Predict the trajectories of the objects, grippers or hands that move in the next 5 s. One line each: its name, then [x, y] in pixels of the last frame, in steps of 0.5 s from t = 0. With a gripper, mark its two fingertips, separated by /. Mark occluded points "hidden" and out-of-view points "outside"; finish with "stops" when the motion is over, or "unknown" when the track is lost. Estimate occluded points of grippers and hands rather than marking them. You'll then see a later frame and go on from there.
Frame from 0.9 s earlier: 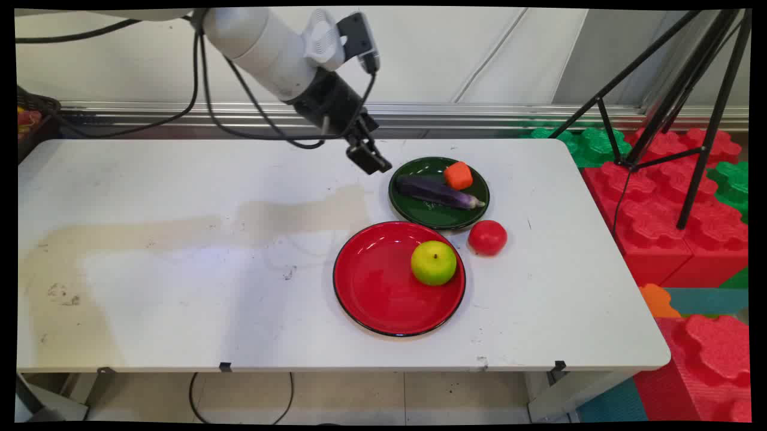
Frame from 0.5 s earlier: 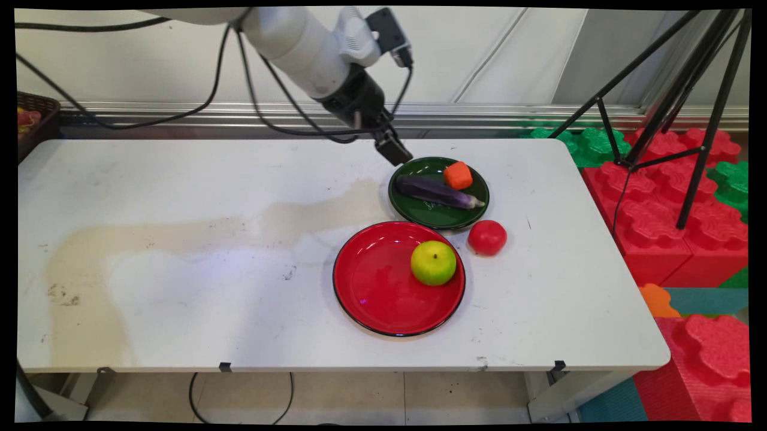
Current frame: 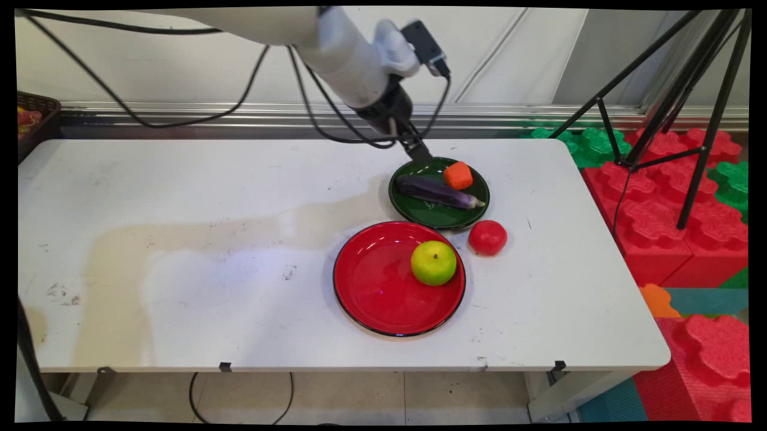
orange cube: [458, 176] [458, 176] [458, 176] [458, 176] [455, 173] [451, 156] [434, 148] [399, 150] [353, 168] [315, 197] [298, 222]
black robot gripper: [422, 164]/[429, 159] [453, 175]/[451, 166] [467, 182]/[449, 168] [474, 184]/[448, 171] [469, 178]/[448, 169] [466, 161]/[446, 152] [446, 154]/[431, 145] [405, 158]/[403, 147] [354, 178]/[360, 166] [314, 209]/[322, 195] [296, 234]/[304, 221]

